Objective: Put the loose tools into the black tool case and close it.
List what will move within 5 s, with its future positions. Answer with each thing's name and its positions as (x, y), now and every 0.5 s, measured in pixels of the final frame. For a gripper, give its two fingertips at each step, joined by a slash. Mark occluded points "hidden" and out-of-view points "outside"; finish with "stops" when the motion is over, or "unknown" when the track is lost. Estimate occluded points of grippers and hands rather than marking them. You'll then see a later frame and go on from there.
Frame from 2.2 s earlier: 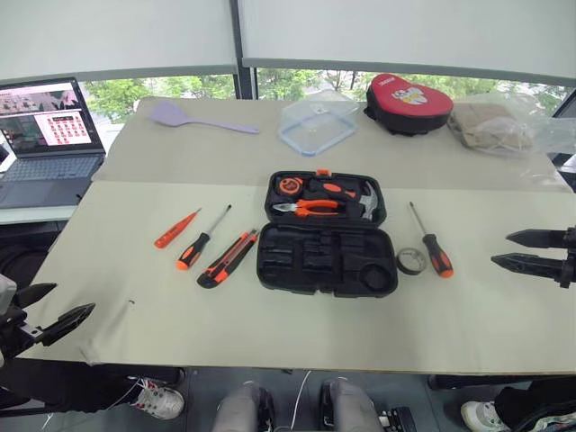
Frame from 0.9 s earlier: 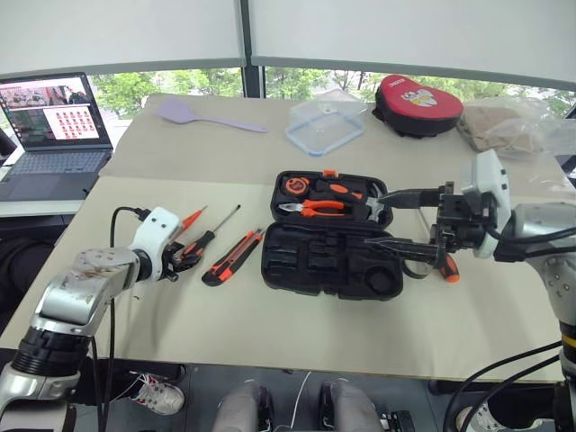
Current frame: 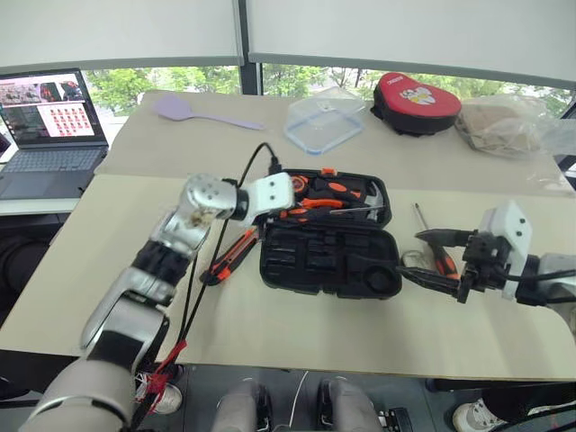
black and orange screwdriver: (322, 212) (324, 233) (321, 231) (315, 232) (315, 232) (315, 233) (315, 233) (316, 234) (314, 233) stops
left gripper: (297, 209)/(295, 217) (303, 228)/(301, 237) (301, 227)/(299, 236) (301, 226)/(298, 236) (320, 226)/(318, 233) (321, 227)/(319, 234) (322, 227)/(320, 233) (326, 230)/(323, 236) (309, 216)/(309, 230) (273, 210)/(277, 244) (261, 235)/(265, 278)
right gripper: (414, 235)/(395, 268) (429, 242)/(404, 272) (428, 237)/(402, 268) (426, 233)/(400, 265) (424, 235)/(400, 267) (424, 234)/(399, 266) (424, 234)/(399, 265) (424, 237)/(399, 267) (453, 248)/(423, 273) (486, 259)/(451, 275) (466, 256)/(439, 265)

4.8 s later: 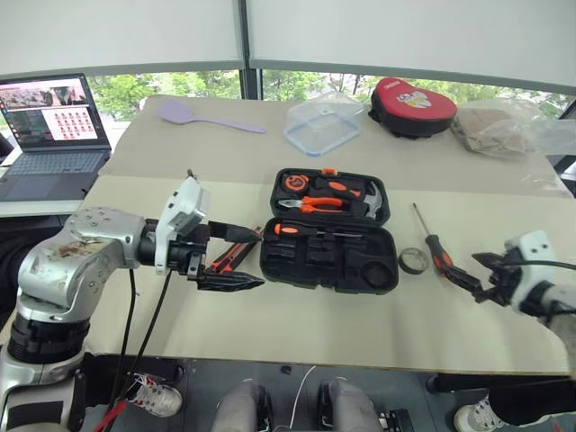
black and orange screwdriver: (435, 245) (437, 246) (368, 241) (347, 241) (348, 241) (343, 242) (342, 243) (342, 243) (340, 244) (338, 243) (348, 245)
left gripper: (263, 238)/(265, 282) (258, 230)/(265, 273) (256, 232)/(262, 274) (255, 234)/(260, 276) (254, 234)/(259, 276) (253, 232)/(259, 274) (252, 231)/(258, 273) (251, 230)/(257, 271) (250, 228)/(256, 268) (202, 232)/(219, 264) (104, 264)/(137, 285)
right gripper: (472, 256)/(439, 267) (457, 257)/(438, 262) (389, 240)/(382, 254) (366, 235)/(365, 252) (362, 230)/(357, 248) (347, 228)/(340, 242) (337, 231)/(333, 240) (333, 232)/(331, 240) (331, 238)/(329, 245) (342, 209)/(338, 220) (345, 211)/(341, 252)

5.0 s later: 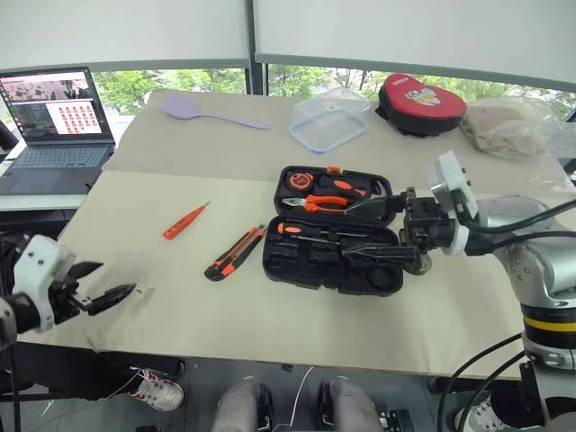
orange voltage tester pen: (184, 222) (176, 225) (174, 227) (265, 219) (302, 240) (311, 246) (308, 244) (306, 246) (305, 246) (303, 247) (300, 246)
left gripper: (104, 264)/(137, 285) (160, 222)/(184, 240) (176, 219)/(188, 226) (274, 212)/(273, 220) (307, 236)/(305, 244) (314, 242)/(311, 250) (311, 232)/(304, 253) (310, 238)/(307, 244) (308, 240)/(305, 247) (308, 241)/(305, 247) (270, 239)/(271, 255)
right gripper: (345, 211)/(341, 252) (345, 226)/(335, 271) (361, 231)/(348, 272) (394, 237)/(373, 273) (402, 237)/(378, 268) (404, 236)/(379, 265) (403, 236)/(377, 265) (398, 238)/(373, 266) (399, 240)/(373, 267) (399, 241)/(373, 268) (388, 239)/(368, 271)

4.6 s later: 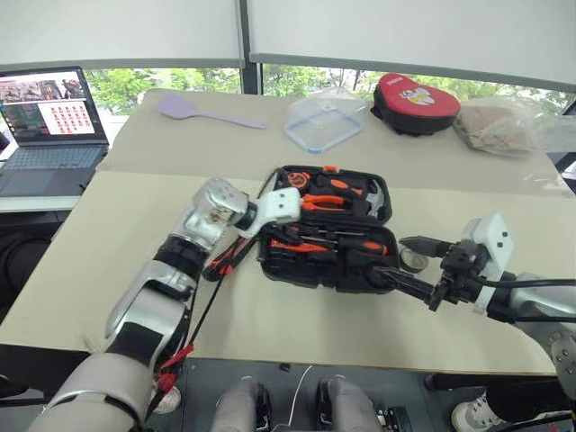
orange and black utility knife: (233, 253) (233, 253) (233, 253) (226, 245) (273, 242) (310, 252) (314, 266) stops
left gripper: (301, 239)/(299, 245) (262, 239)/(264, 257) (222, 238)/(228, 269) (208, 243)/(220, 262) (251, 241)/(256, 257) (287, 247)/(286, 264) (295, 256)/(291, 274) (305, 258)/(301, 270) (311, 259)/(307, 266) (313, 258)/(310, 264) (316, 259)/(312, 266)
right gripper: (399, 241)/(373, 268) (385, 238)/(367, 272) (372, 235)/(362, 276) (370, 236)/(360, 276) (382, 242)/(368, 279) (389, 246)/(373, 281) stops

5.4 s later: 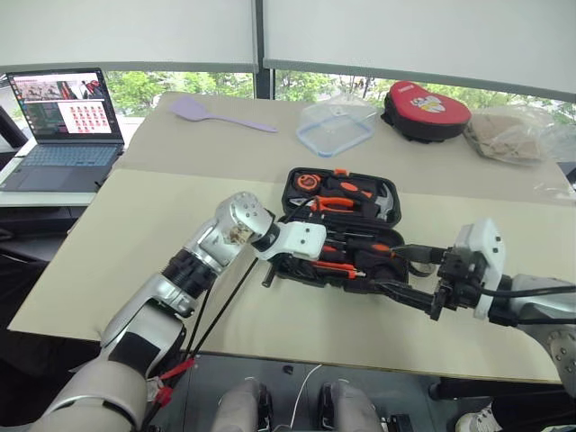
roll of black tape: (421, 264) (419, 263) (418, 262) (416, 261) (417, 262) (420, 265) (421, 263) (385, 269) (383, 274) (383, 275) (386, 278)
left gripper: (319, 271)/(315, 277) (311, 262)/(307, 268) (312, 263)/(309, 268) (295, 212)/(293, 236) (265, 244)/(266, 290) (262, 242)/(266, 287) (263, 244)/(267, 290) (267, 245)/(271, 291) (261, 238)/(267, 280) (246, 228)/(256, 247) (267, 238)/(267, 243)
right gripper: (390, 249)/(369, 282) (391, 252)/(370, 283) (390, 249)/(369, 281) (442, 257)/(415, 283) (442, 247)/(421, 274) (428, 259)/(418, 274) (415, 264)/(409, 272) (380, 269)/(372, 280) (388, 260)/(379, 279) (421, 231)/(410, 243) (403, 243)/(402, 247)

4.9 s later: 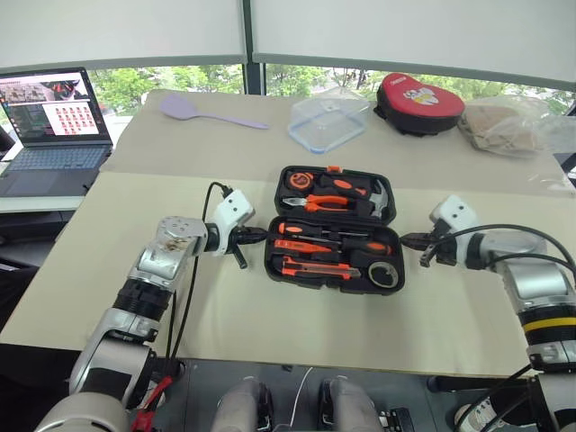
black and orange screwdriver: (315, 230) (317, 248) (309, 273) (304, 283) (307, 283) (308, 283) (306, 283) (302, 243) (303, 247) (296, 261) (288, 275)
black and orange screwdriver: (349, 244) (355, 260) (349, 287) (345, 297) (348, 298) (349, 298) (347, 297) (340, 256) (342, 259) (334, 277) (326, 294)
orange voltage tester pen: (305, 247) (309, 267) (300, 295) (294, 305) (297, 306) (298, 306) (297, 305) (294, 262) (295, 267) (285, 282) (275, 296)
orange and black utility knife: (316, 269) (323, 291) (316, 322) (311, 334) (314, 335) (315, 335) (313, 334) (308, 285) (311, 292) (298, 308) (285, 324)
roll of black tape: (383, 275) (395, 291) (392, 322) (388, 333) (391, 336) (392, 337) (390, 335) (378, 285) (381, 290) (371, 312) (362, 334)
black tool case: (335, 230) (340, 247) (333, 274) (328, 283) (331, 284) (332, 283) (330, 283) (326, 231) (328, 231) (321, 254) (315, 276)
left gripper: (267, 232)/(267, 237) (267, 264)/(267, 269) (256, 292)/(256, 297) (230, 298)/(230, 302) (252, 243)/(261, 248) (263, 223)/(271, 228) (263, 224)/(268, 229) (261, 184)/(265, 189) (260, 186)/(264, 191) (248, 212)/(253, 220) (236, 238)/(242, 249)
right gripper: (401, 238)/(400, 241) (411, 266)/(410, 272) (411, 295)/(410, 301) (425, 298)/(423, 301) (407, 240)/(393, 248) (397, 222)/(384, 229) (392, 226)/(385, 231) (389, 185)/(383, 191) (396, 185)/(393, 191) (400, 217)/(397, 224) (405, 249)/(400, 257)

